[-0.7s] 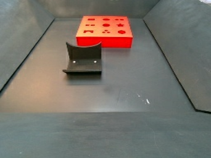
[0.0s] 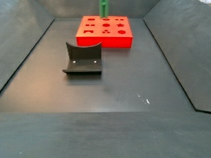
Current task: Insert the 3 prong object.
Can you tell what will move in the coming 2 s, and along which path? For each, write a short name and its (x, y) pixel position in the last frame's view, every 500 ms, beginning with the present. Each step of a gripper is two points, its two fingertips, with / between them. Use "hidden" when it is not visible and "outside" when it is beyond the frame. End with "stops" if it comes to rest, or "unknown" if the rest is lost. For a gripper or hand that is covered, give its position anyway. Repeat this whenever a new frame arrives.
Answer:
green three-prong peg: (104, 1) (100, 5) (105, 9) (107, 12) (107, 17)
robot gripper: outside outside outside (100, 2)/(114, 2) (100, 7)/(114, 7)

